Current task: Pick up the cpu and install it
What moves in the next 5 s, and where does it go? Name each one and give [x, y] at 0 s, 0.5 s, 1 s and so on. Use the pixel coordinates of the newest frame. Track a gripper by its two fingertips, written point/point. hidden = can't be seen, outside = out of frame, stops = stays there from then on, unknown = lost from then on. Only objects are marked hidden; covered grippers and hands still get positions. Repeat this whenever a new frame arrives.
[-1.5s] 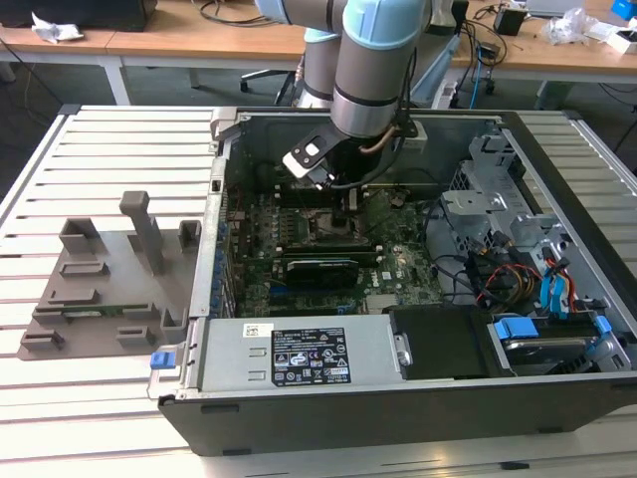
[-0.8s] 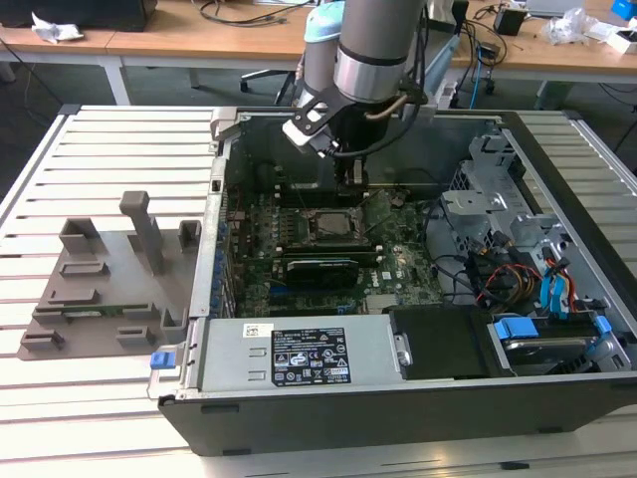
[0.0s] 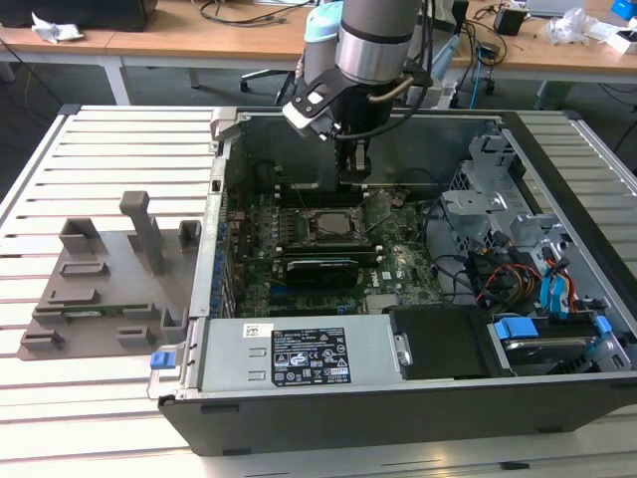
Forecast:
gripper: [342, 193]/[342, 193] [343, 186]/[343, 185] [343, 184]/[343, 184] [343, 184]/[343, 184] [344, 184]/[344, 184] [358, 184]/[358, 184] [369, 184]/[369, 184] [378, 185]/[378, 185] [382, 185]/[382, 185] [387, 186]/[387, 186] [397, 192]/[397, 192]

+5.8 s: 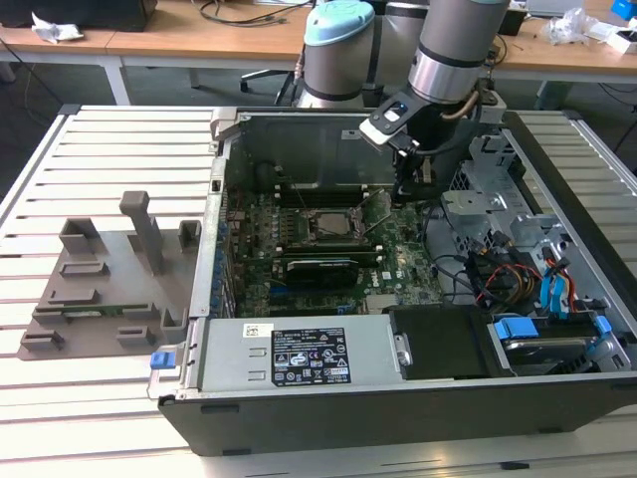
metal CPU socket load plate: [374, 211] [365, 214] [356, 216] [347, 219] [338, 221] stops
gripper: [397, 203]/[397, 203] [391, 203]/[391, 203] [384, 204]/[383, 203] [371, 204]/[371, 203] [366, 204]/[366, 204] [359, 204]/[359, 204] [349, 204]/[349, 204] [336, 205]/[336, 205] [329, 211]/[329, 211] [320, 218]/[320, 218] [316, 222]/[316, 222]

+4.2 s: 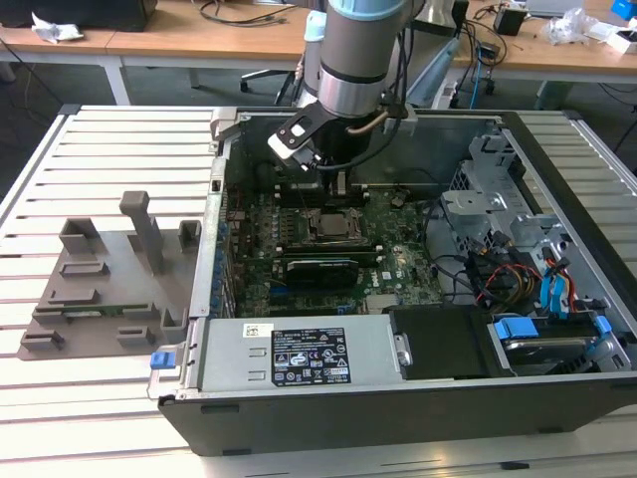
gripper: [326, 214]/[326, 213] [319, 220]/[319, 220] [316, 222]/[316, 222] [316, 222]/[316, 222] [316, 223]/[316, 222] [327, 222]/[327, 222] [329, 216]/[329, 216] [330, 206]/[330, 205] stops

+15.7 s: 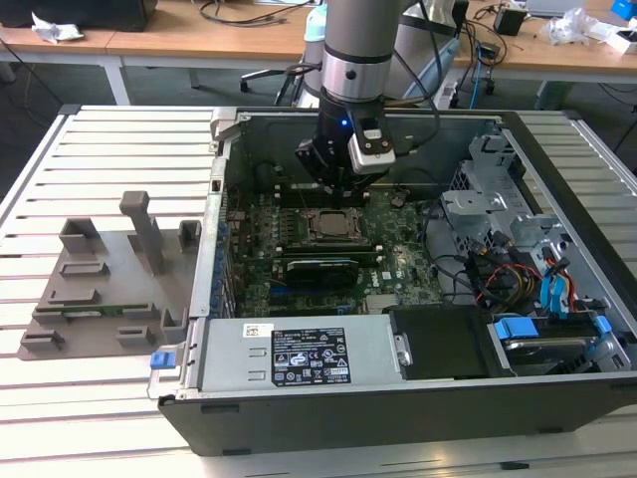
gripper: [336, 207]/[336, 207] [337, 207]/[336, 207] [337, 207]/[337, 207] [337, 207]/[337, 207] [338, 207]/[337, 207] [338, 205]/[337, 205] [338, 204]/[337, 204] [338, 203]/[338, 203] [339, 195]/[339, 195] [340, 191]/[339, 191] [317, 191]/[317, 191]

